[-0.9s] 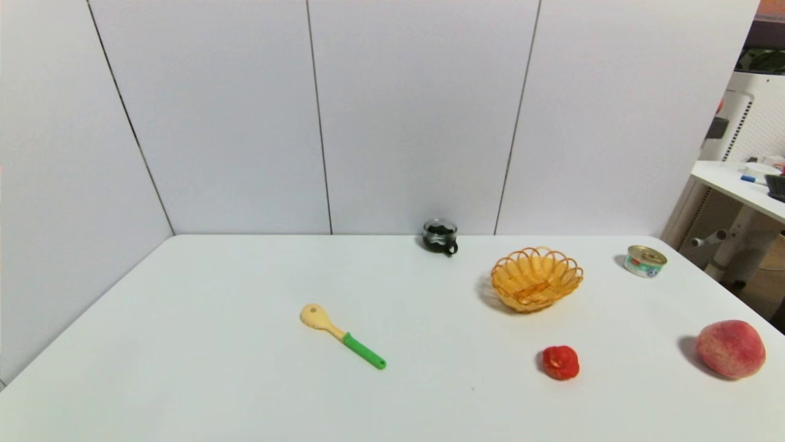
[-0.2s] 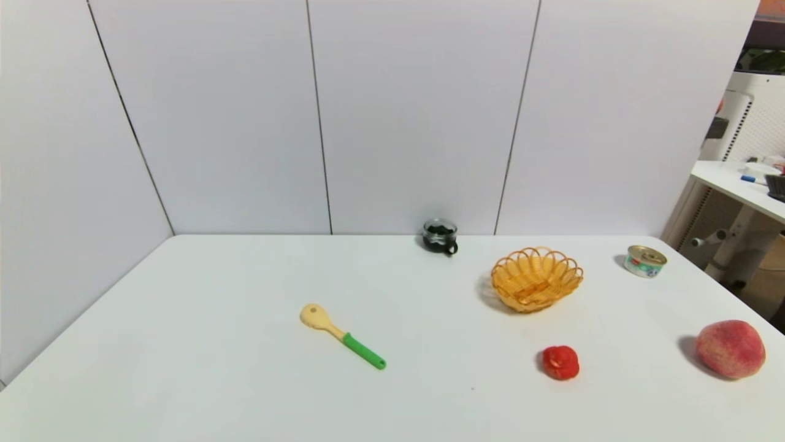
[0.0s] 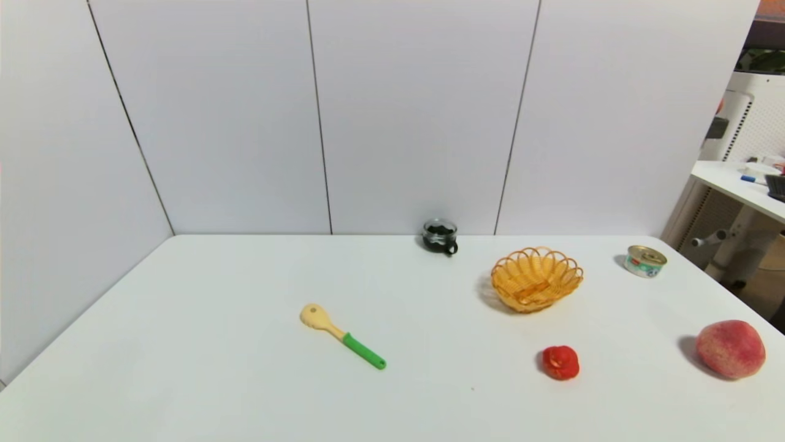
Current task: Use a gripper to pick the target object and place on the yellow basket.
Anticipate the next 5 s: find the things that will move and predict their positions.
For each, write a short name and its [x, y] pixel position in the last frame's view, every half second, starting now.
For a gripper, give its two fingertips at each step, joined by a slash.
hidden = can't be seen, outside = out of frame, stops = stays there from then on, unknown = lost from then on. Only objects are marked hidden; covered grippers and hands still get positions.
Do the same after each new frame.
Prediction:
robot's right gripper: outside outside outside [753, 287]/outside [725, 298]/outside [721, 324]/outside [718, 322]/outside [714, 324]/outside [708, 337]/[779, 352] [701, 348]/[772, 362] [692, 350]/[763, 364]

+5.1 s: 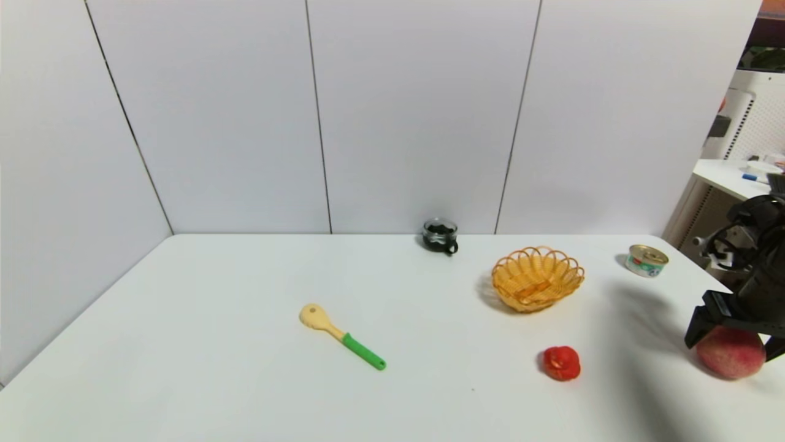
pink peach: [730, 349] [728, 347] [719, 297] [620, 243] [560, 245] [542, 259] [536, 269] stops
robot's right gripper: [694, 350]/[758, 363] [704, 351]/[750, 360] [692, 300]/[739, 307] [599, 244]/[638, 243] [536, 248]/[568, 244] [522, 264]/[553, 260] [519, 268]/[556, 264] [528, 265]/[574, 260] [600, 261]/[662, 255] [735, 381]/outside outside

